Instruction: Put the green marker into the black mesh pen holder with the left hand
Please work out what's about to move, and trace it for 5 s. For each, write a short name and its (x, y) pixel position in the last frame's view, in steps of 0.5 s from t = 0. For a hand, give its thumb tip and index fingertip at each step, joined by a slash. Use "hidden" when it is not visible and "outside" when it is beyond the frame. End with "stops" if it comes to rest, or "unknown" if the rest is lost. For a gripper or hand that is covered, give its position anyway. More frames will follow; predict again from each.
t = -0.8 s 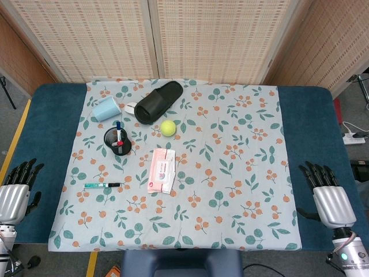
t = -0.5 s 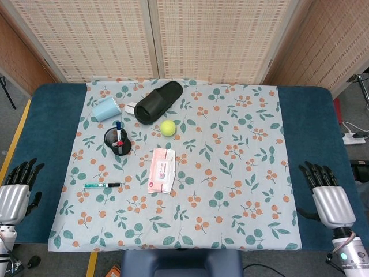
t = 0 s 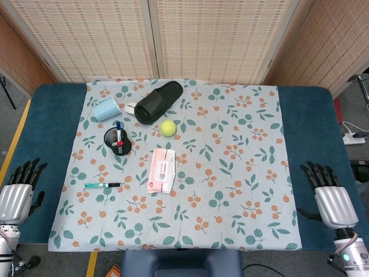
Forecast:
green marker with black cap: (102, 185) (102, 185) (102, 185) (102, 185) (102, 186) (102, 187) (90, 173) (85, 134) (100, 126) (116, 136) (119, 140)
left robot hand: (43, 192)/(47, 164) (82, 188)/(89, 162) (97, 188)/(99, 167) (109, 187)/(109, 173) (111, 188)/(110, 178) (110, 188)/(110, 178) (100, 173)/(102, 163) (96, 136)/(98, 127) (107, 128)/(110, 119) (115, 133)/(118, 112) (103, 146)/(110, 119)
right robot hand: (298, 209)/(300, 166) (299, 209)/(302, 166) (301, 209)/(304, 165) (302, 209)/(306, 165) (303, 208)/(308, 165) (302, 208)/(307, 165) (304, 207)/(308, 164) (306, 205)/(313, 163) (309, 203)/(316, 161) (310, 202)/(318, 160) (305, 204)/(311, 162)

